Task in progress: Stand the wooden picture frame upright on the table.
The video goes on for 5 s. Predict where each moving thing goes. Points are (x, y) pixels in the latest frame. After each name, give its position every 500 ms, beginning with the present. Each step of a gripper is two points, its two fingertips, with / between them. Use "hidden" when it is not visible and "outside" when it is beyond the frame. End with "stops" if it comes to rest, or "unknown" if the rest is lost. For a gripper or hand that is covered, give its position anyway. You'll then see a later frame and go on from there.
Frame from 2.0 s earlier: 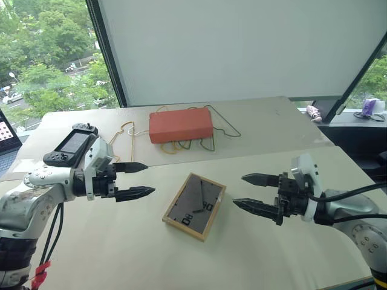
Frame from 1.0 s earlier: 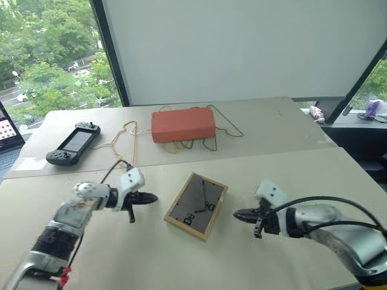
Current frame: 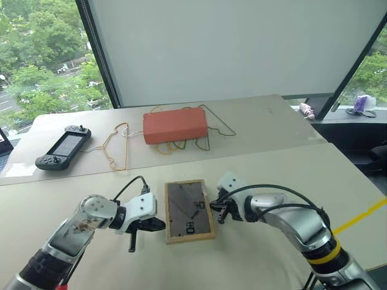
wooden picture frame: (189, 211) (186, 216) (186, 216) (181, 216) (182, 216) (182, 216) (182, 216) (182, 215) (181, 214) (181, 213) (186, 205)
left gripper: (166, 225)/(166, 227) (159, 231)/(159, 233) (155, 216)/(155, 217) (157, 208)/(157, 210) (151, 207)/(151, 208) (147, 192)/(147, 193) (152, 197)/(149, 220) (158, 201)/(155, 223) (165, 205)/(161, 226) (170, 208)/(166, 228) (173, 207)/(171, 216)
right gripper: (209, 204)/(209, 206) (207, 208)/(207, 210) (209, 217)/(209, 219) (206, 225)/(206, 227) (210, 230)/(210, 231) (220, 199)/(220, 201) (218, 216)/(218, 217) (213, 218)/(213, 220) (208, 220)/(208, 222) (204, 222)/(204, 224) (212, 219)/(212, 222)

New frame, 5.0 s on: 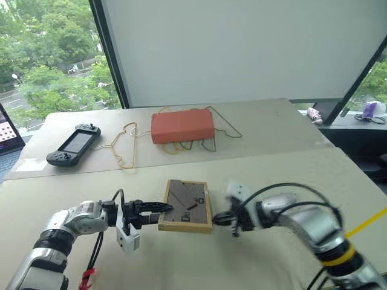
wooden picture frame: (186, 205) (186, 202) (190, 202) (190, 202) (193, 196) (192, 195) (192, 188) (194, 183) (197, 175) (216, 144) (220, 149)
left gripper: (173, 207)/(171, 216) (174, 205)/(172, 214) (178, 207)/(177, 215) (178, 207)/(177, 215) (180, 201)/(179, 210) (180, 199)/(178, 208) (180, 193)/(179, 201) (182, 188)/(181, 197) (177, 183)/(178, 194) (163, 172)/(170, 194) (167, 181)/(174, 205)
right gripper: (212, 219)/(212, 222) (207, 167)/(207, 169) (181, 182)/(181, 184) (177, 192)/(177, 194) (179, 187)/(179, 188) (213, 181)/(213, 182) (223, 182)/(224, 209) (206, 174)/(210, 197) (209, 172)/(211, 183) (227, 148)/(224, 159) (243, 159)/(237, 165)

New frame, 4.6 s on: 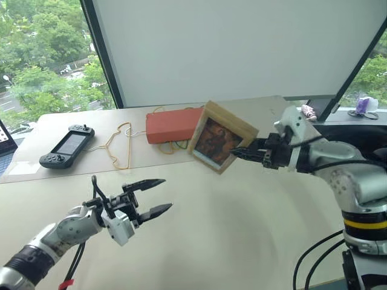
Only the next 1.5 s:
wooden picture frame: (222, 138) (220, 152) (218, 166) (217, 175)
left gripper: (166, 180)/(173, 204) (167, 181)/(174, 205) (168, 182)/(176, 206) (165, 188)/(174, 211)
right gripper: (233, 147)/(230, 152) (245, 161)/(239, 169) (257, 176)/(248, 186) (261, 196)/(251, 213)

